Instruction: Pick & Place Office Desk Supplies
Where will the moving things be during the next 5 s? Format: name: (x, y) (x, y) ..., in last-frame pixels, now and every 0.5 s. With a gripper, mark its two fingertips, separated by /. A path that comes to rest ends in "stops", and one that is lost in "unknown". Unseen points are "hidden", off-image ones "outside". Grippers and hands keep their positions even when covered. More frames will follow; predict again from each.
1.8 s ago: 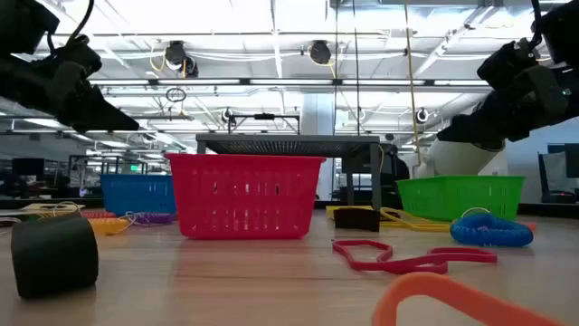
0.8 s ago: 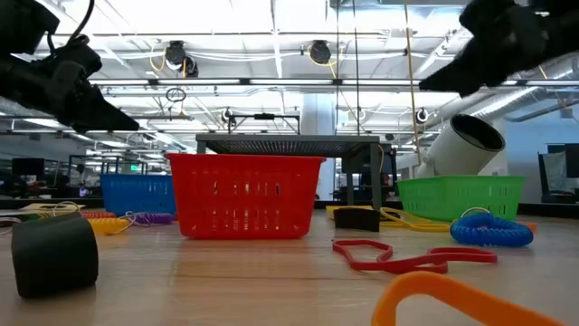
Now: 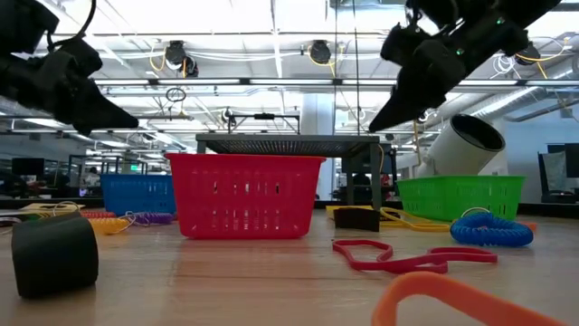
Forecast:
robot's left gripper: (140, 124)/(139, 123) (145, 111)/(144, 110) stops
robot's right gripper: (372, 126)/(371, 130) (359, 159)/(358, 161) (355, 167)/(354, 169) (355, 169)/(354, 170) (345, 191)/(344, 190) (342, 190)/(344, 189) (344, 191)/(345, 191) (342, 194)/(342, 195) (338, 196)/(339, 194) (338, 196)/(341, 194) (342, 203)/(346, 200)

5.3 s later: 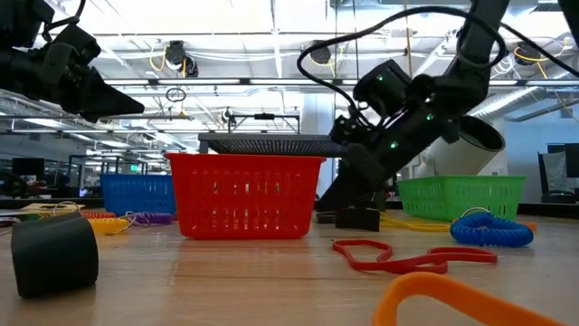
yellow cardboard box: (345, 216) (343, 216) (345, 217) (349, 217) (349, 217) (349, 217) (350, 217) (356, 220) (366, 223) stops
wide black band: (357, 219) (357, 219) (357, 219) (357, 219) (357, 219) (357, 219) (357, 219) (370, 221) (403, 225) (423, 227) (423, 227)
yellow rubber band: (410, 223) (410, 223) (410, 222) (410, 222) (410, 222) (410, 222) (410, 222) (415, 221) (425, 219) stops
robot's right gripper: (332, 217)/(336, 216) (338, 223)/(340, 223) (331, 191)/(331, 191) (338, 162)/(338, 162) (340, 169)/(345, 168) (343, 169)/(343, 169) (339, 207)/(339, 207) (338, 211)/(338, 211) (339, 203)/(339, 203) (341, 167)/(338, 172) (356, 174)/(348, 189)

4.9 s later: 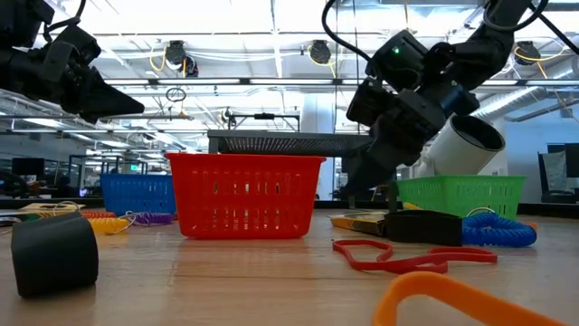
yellow cardboard box: (370, 224) (370, 224) (370, 224) (370, 223) (371, 223) (377, 223) (378, 211) (354, 154) (330, 97) (309, 82) (291, 95)
wide black band: (423, 227) (423, 227) (423, 227) (423, 227) (426, 228) (442, 231) (456, 234) stops
blue coil keychain: (495, 230) (495, 230) (495, 230) (495, 230) (499, 230) (522, 233) (545, 235) stops
yellow rubber band: (427, 217) (427, 217) (427, 217) (427, 217) (433, 217) (460, 213) (467, 211) (447, 218) (426, 225) (418, 228) (418, 228)
robot's right gripper: (354, 173)/(347, 188) (356, 176)/(349, 190) (362, 177)/(353, 191) (368, 188)/(361, 201) (366, 203)/(359, 219) (384, 201)/(376, 220) (375, 212)/(374, 212) (350, 135)/(350, 135) (345, 43)/(345, 43) (305, 56)/(305, 56) (266, 73)/(266, 73)

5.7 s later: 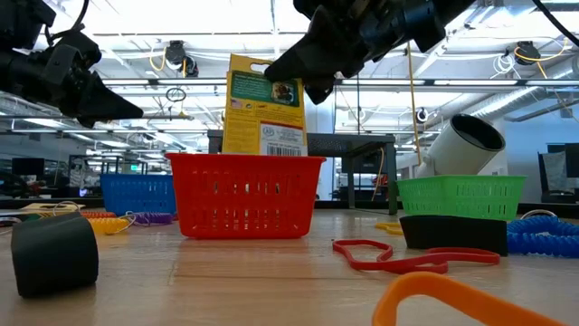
yellow cardboard box: (265, 113) (254, 160) (243, 206) (241, 216) stops
robot's left gripper: (144, 115)/(144, 114) (143, 115)/(142, 113) (138, 82)/(135, 79) outside (108, 83)/(105, 82) (92, 126)/(82, 120) (78, 185)/(54, 180) (89, 186)/(67, 179) (67, 204)/(46, 202) (72, 212)/(54, 209) (65, 211)/(59, 210)
robot's right gripper: (274, 71)/(274, 71) (264, 47)/(262, 64) (273, 41)/(280, 44) (282, 31)/(289, 33) (295, 53)/(300, 54) (295, 60)/(300, 58) (295, 66)/(300, 63) (297, 70)/(302, 67) stops

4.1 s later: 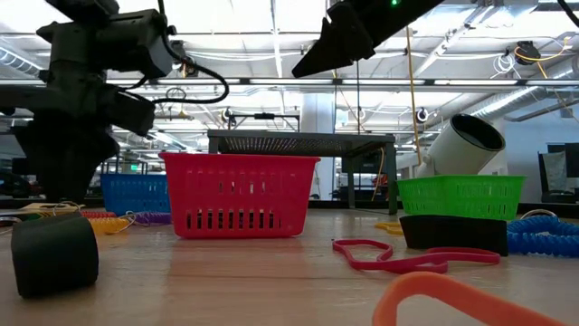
red coil keychain: (93, 216) (93, 216) (92, 215) (94, 207) (125, 173) (142, 146) hidden hidden hidden hidden hidden
robot's left gripper: (73, 206)/(53, 203) (73, 212)/(54, 209) (63, 211)/(62, 211) (72, 204)/(72, 204) (111, 137)/(111, 137) (131, 114)/(131, 114) (135, 125)/(135, 125) (136, 126)/(135, 124) (150, 109)/(144, 104) (48, 136)/(32, 133) (46, 129)/(26, 122)
robot's right gripper: (299, 72)/(304, 70) (299, 72)/(304, 70) (299, 72)/(304, 70) (298, 72)/(304, 70) (298, 71)/(304, 70) (298, 72)/(304, 70) (299, 72)/(304, 70) (299, 72)/(304, 70) (301, 75)/(306, 74) (305, 82)/(310, 80) (305, 73)/(311, 73)

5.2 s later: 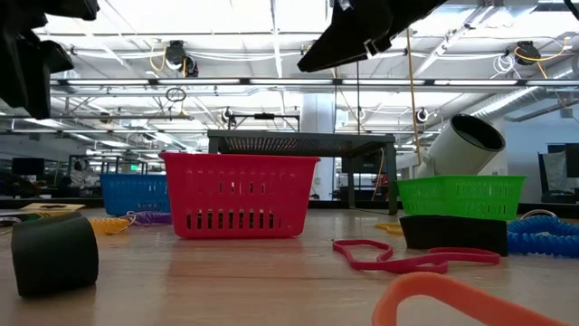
robot's left gripper: (46, 119)/(23, 107) (50, 112)/(23, 97) (60, 111)/(39, 97) outside outside outside outside outside outside outside outside
robot's right gripper: (305, 65)/(311, 67) (306, 57)/(312, 61) (301, 50)/(307, 55) (308, 65)/(313, 68) (307, 64)/(313, 67) (307, 64)/(313, 67) (307, 64)/(313, 67) (301, 55)/(307, 59) (301, 54)/(307, 59) stops

